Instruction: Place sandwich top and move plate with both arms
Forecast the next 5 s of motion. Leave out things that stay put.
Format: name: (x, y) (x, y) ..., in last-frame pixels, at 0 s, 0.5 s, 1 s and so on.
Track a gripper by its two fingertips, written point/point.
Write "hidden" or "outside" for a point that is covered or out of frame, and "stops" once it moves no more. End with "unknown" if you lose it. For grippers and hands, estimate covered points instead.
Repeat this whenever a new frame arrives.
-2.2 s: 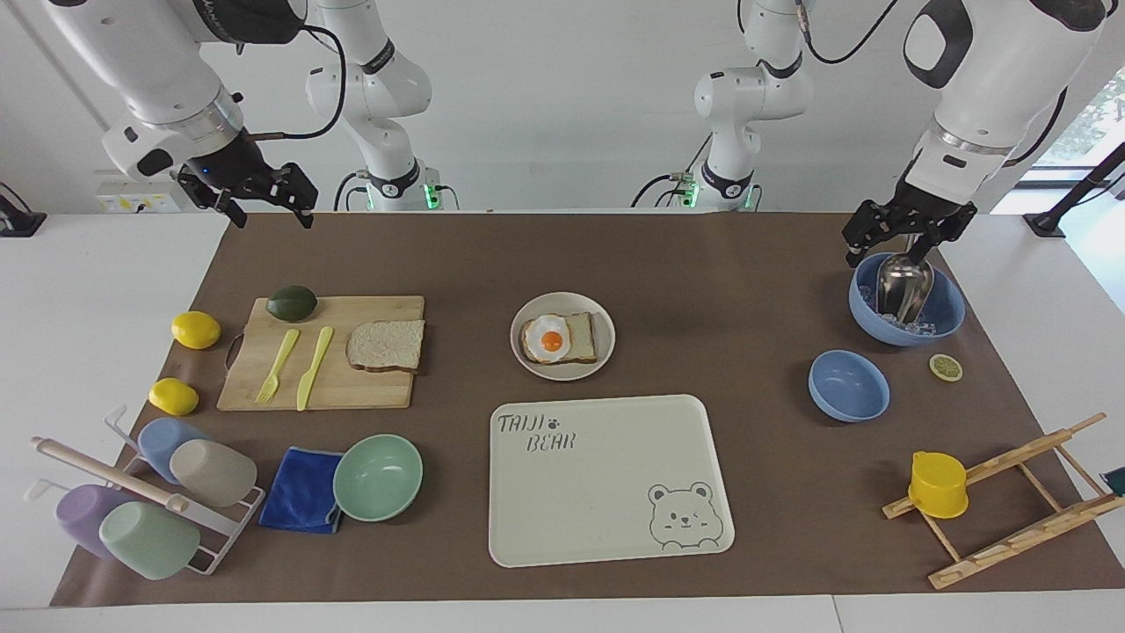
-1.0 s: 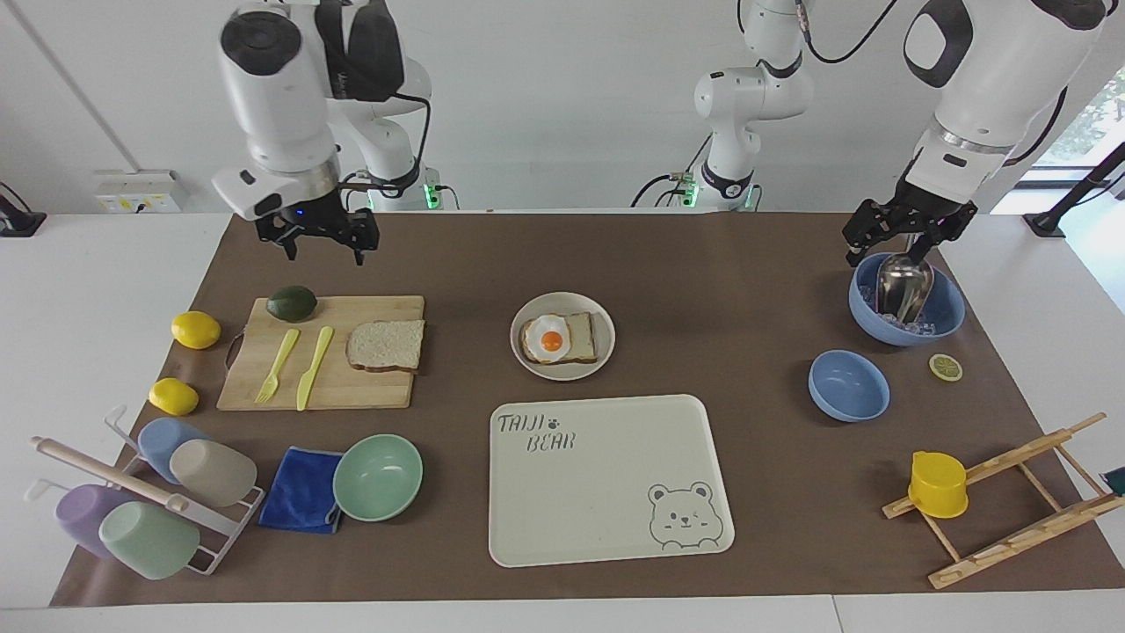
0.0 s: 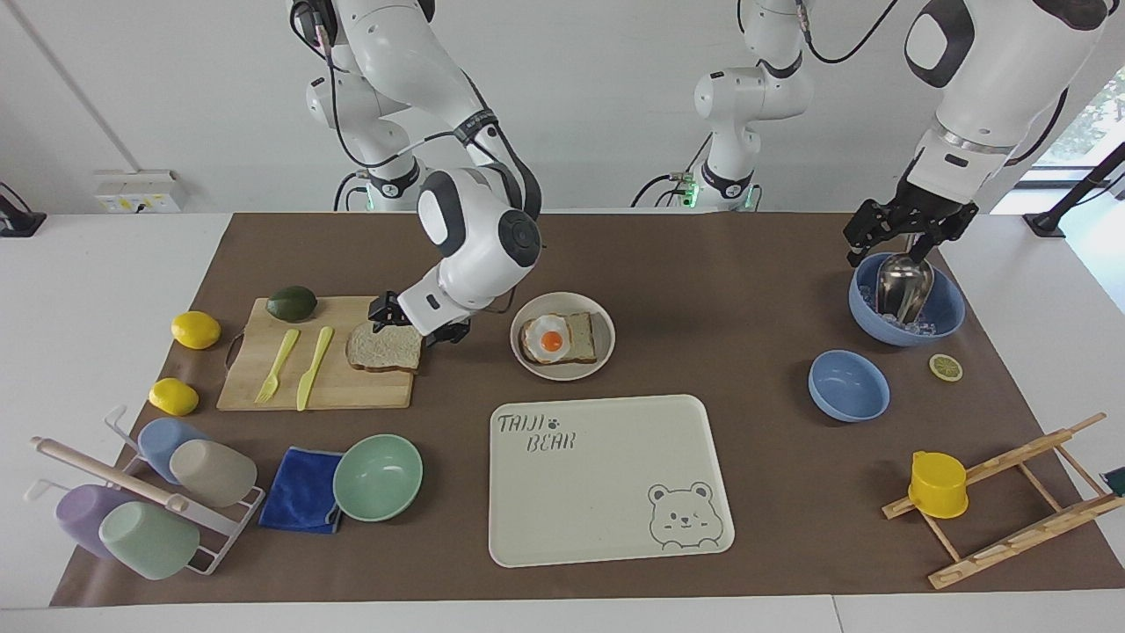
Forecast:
plain bread slice: (385, 345) (385, 345) (385, 345) (385, 345) (385, 345) (385, 345) (380, 346) (379, 347) (398, 336) (443, 317) (488, 309)
robot's right gripper: (378, 328)/(426, 343) (369, 332)/(416, 347) (389, 342)/(433, 357) (392, 343)/(434, 357) (392, 343)/(428, 355) (393, 343)/(428, 354) (404, 347)/(414, 350) (402, 346)/(406, 347) (426, 322)/(429, 323) (487, 302)/(490, 302) (513, 305)/(516, 306)

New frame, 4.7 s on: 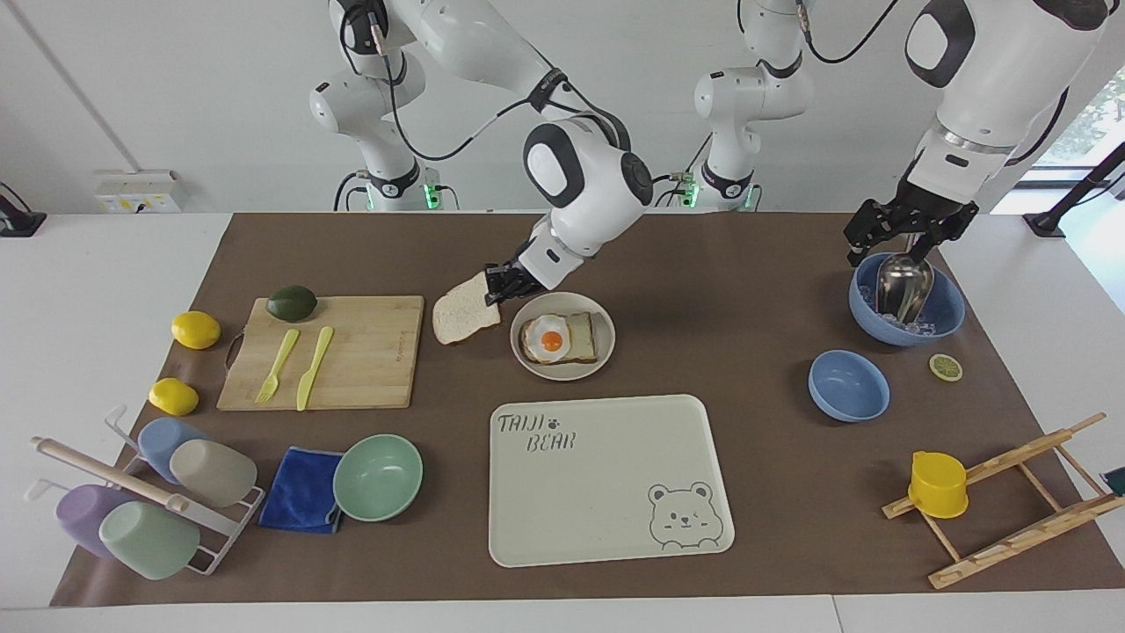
plain bread slice: (466, 309) (504, 309) (535, 309) (547, 318) stops
robot's left gripper: (858, 260)/(916, 256) (853, 259)/(911, 255) (852, 257)/(910, 253) (853, 257)/(910, 253) (852, 255)/(910, 251) (851, 256)/(908, 251) (831, 263)/(885, 261) (728, 282)/(778, 284) (631, 311)/(677, 313) (600, 339)/(643, 340) (598, 339)/(630, 340)
robot's right gripper: (506, 305)/(509, 305) (530, 298)/(532, 298) (560, 297)/(563, 298) (565, 308)/(569, 309) (567, 314)/(573, 315) (555, 307)/(594, 319) (503, 316)/(555, 327) (335, 315)/(396, 323) (288, 249)/(352, 253) (290, 237)/(352, 238) (289, 228)/(350, 229)

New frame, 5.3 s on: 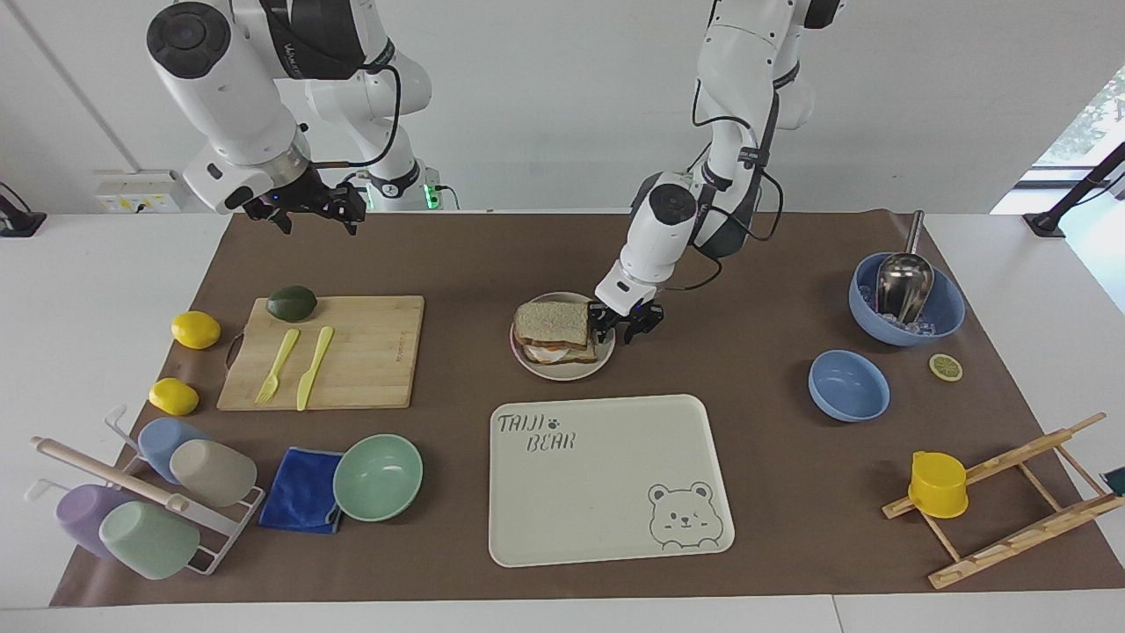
plain bread slice: (552, 324) (552, 328) (557, 334) (585, 372) (603, 432) (613, 473) stops
round white plate: (562, 336) (564, 339) (571, 344) (598, 379) (614, 438) (624, 479) stops
bread slice with fried egg: (559, 338) (560, 342) (567, 348) (594, 385) (611, 443) (620, 483) stops
robot's left gripper: (606, 341)/(621, 341) (609, 339)/(613, 339) (632, 337)/(635, 337) (658, 359)/(661, 359) (663, 413)/(665, 412) (676, 459)/(678, 457) (665, 454)/(675, 449) (689, 441)/(727, 424) (787, 394)/(828, 374) (831, 320)/(880, 306) (841, 245)/(896, 242)
robot's right gripper: (286, 233)/(347, 235) (239, 236)/(299, 236) stops

